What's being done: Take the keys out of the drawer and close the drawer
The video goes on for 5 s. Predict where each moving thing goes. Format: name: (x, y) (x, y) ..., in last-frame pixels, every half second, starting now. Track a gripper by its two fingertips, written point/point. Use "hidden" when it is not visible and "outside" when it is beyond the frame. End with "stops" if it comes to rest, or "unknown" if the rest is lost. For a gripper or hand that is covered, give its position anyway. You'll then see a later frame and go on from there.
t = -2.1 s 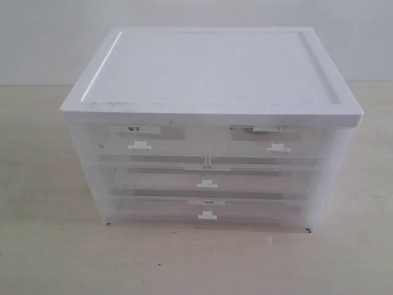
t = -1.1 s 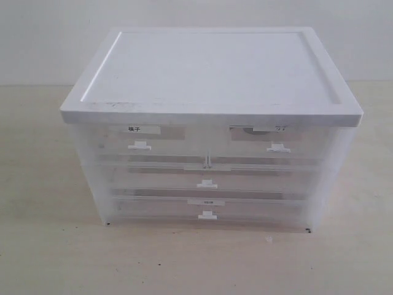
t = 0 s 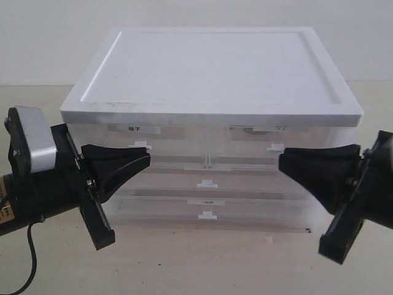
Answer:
small clear plastic drawer: (275, 143) (275, 143) (275, 143) (275, 143) (269, 146) (270, 156) (274, 168) stops
robot's left gripper: (150, 154)/(152, 157) (150, 155)/(152, 157) (150, 155)/(152, 157) (150, 155)/(152, 157) (147, 150)/(149, 152) (148, 142)/(150, 144) (149, 139)/(151, 142) (149, 139)/(151, 142) (149, 139)/(151, 142) (151, 141)/(153, 144) (156, 147)/(157, 150)
robot's right gripper: (276, 162)/(279, 159) (262, 180)/(277, 147) (279, 157)/(282, 148) (282, 155)/(282, 154) (267, 165)/(268, 164) (279, 187)/(280, 186) (278, 201)/(278, 200) (252, 221)/(253, 221) (303, 52)/(346, 15) (258, 38)/(292, 6) (243, 178)/(252, 140)

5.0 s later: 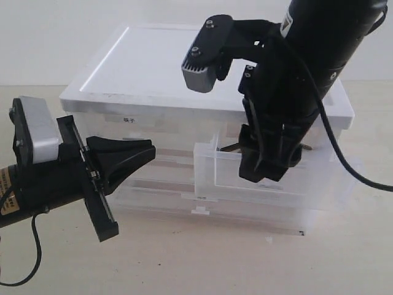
white plastic drawer cabinet: (206, 123) (202, 125) (203, 130) (214, 132) (217, 130) stops
small clear plastic drawer: (274, 165) (269, 168) (267, 184) (274, 196) (267, 206) (258, 205) (258, 205) (258, 205) (252, 203) (243, 199) (243, 197)
bunch of keys with blue fob: (264, 142) (260, 144) (259, 157) (265, 167) (259, 178) (254, 181) (254, 181) (254, 181) (251, 178) (248, 174) (247, 172)
robot's left gripper: (156, 147)/(157, 150) (156, 147)/(157, 150) (154, 144)/(156, 147) (164, 146)/(166, 149) (172, 138)/(174, 140) (181, 135)/(183, 137) (164, 130)/(166, 132) (129, 175)/(131, 179) (177, 261)/(177, 267) (182, 195)/(183, 198) (160, 199)/(162, 204)
robot's right gripper: (243, 178)/(252, 140) (239, 168)/(239, 165) (235, 163)/(235, 160) (241, 208)/(241, 205) (225, 229)/(225, 225) (223, 251)/(222, 224) (257, 139)/(260, 120) (298, 68)/(298, 67) (272, 72)/(273, 71) (274, 75)/(275, 74) (246, 123)/(256, 101)

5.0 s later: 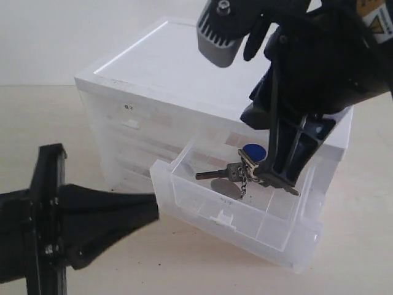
white plastic drawer cabinet: (218, 130) (218, 130) (219, 130) (222, 129) (222, 129) (222, 129) (222, 129) (220, 127) (208, 120) (195, 115) (193, 112)
small clear plastic drawer: (243, 197) (243, 197) (245, 196) (252, 192) (252, 192) (252, 192) (252, 192) (251, 190) (247, 177) (249, 165) (260, 157)
bunch of keys with blue fob: (247, 172) (247, 172) (249, 171) (255, 167) (255, 167) (255, 167) (255, 167) (254, 165) (249, 155) (245, 145) (251, 140)
robot's left gripper: (160, 199)/(162, 204) (96, 144)/(99, 147) (95, 142)/(97, 145) (16, 68)/(20, 69) outside (77, 44)/(80, 44) (93, 46)/(95, 46) (102, 58)/(104, 59) (101, 93)/(103, 94) (91, 107)/(92, 108) (86, 111)/(88, 112)
robot's right gripper: (246, 123)/(256, 101) (231, 148)/(250, 111) (238, 171)/(253, 128) (311, 52)/(317, 45) outside outside (366, 97)/(367, 97) (345, 106)/(345, 106) (321, 91)/(321, 91) (306, 77)/(306, 77) (298, 70)/(298, 70)

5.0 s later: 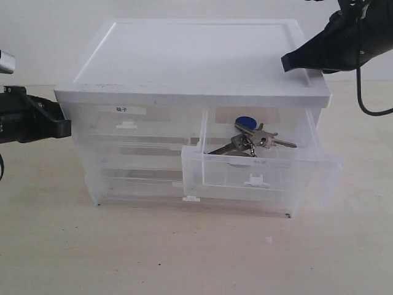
white plastic drawer cabinet: (193, 112) (196, 113) (201, 113) stops
small clear plastic drawer: (260, 157) (266, 157) (275, 156) (275, 156) (275, 156) (275, 156) (275, 156) (275, 158) (278, 160) (278, 162) (275, 163)
bunch of keys with blue fob: (251, 140) (255, 140) (262, 140) (262, 140) (262, 140) (262, 140) (262, 140) (262, 142) (263, 143) (263, 146) (262, 148)
robot's left gripper: (86, 111)/(88, 112) (78, 95)/(80, 96) (52, 64)/(54, 65) (37, 44)/(40, 46) stops
robot's right gripper: (298, 70)/(298, 70) (314, 33)/(314, 33) outside (229, 91)/(255, 52) (239, 124)/(268, 95) (257, 115)/(292, 86) (256, 147)/(289, 119) (245, 158)/(276, 130) (238, 166)/(268, 139) (221, 157)/(253, 133) (244, 159)/(275, 132)

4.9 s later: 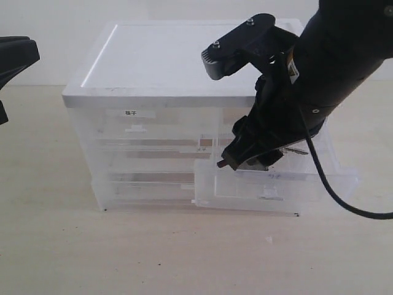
bunch of keys with blue fob: (262, 148) (262, 148) (262, 149) (264, 150) (264, 151) (264, 150) (264, 153) (260, 161) (260, 162) (259, 163) (256, 131)
robot's right gripper: (244, 160)/(276, 133) (240, 167)/(270, 140) (258, 155)/(259, 153) (270, 115)/(270, 114) (241, 149)/(279, 116) (237, 168)/(274, 135) (253, 153)/(258, 147) (259, 129)/(259, 129) (239, 165)/(274, 132) (238, 164)/(270, 142) (254, 127)/(257, 125)

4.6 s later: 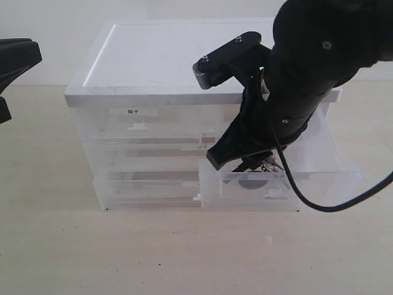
bunch of keys with blue fob: (259, 163) (256, 123) (253, 83) (183, 114) (174, 135) (178, 145) (178, 149) (177, 154) (176, 207) (176, 229) (177, 229)
robot's left gripper: (38, 46)/(41, 47) (38, 46)/(41, 47) (48, 44)/(50, 46) (22, 30)/(25, 33) (6, 27)/(9, 29) (6, 28)/(8, 30) (6, 28)/(8, 30) (6, 28)/(8, 30) (6, 28)/(8, 30) (6, 29)/(9, 31) (8, 32)/(11, 34)
robot's right gripper: (247, 158)/(263, 147) (257, 113)/(261, 111) (246, 67)/(249, 64) (174, 107)/(178, 104) (165, 125)/(168, 122) (167, 145)/(170, 142) (171, 154)/(174, 151) (165, 150)/(167, 147) (159, 157)/(172, 140) (148, 166)/(151, 162) (166, 68)/(166, 67)

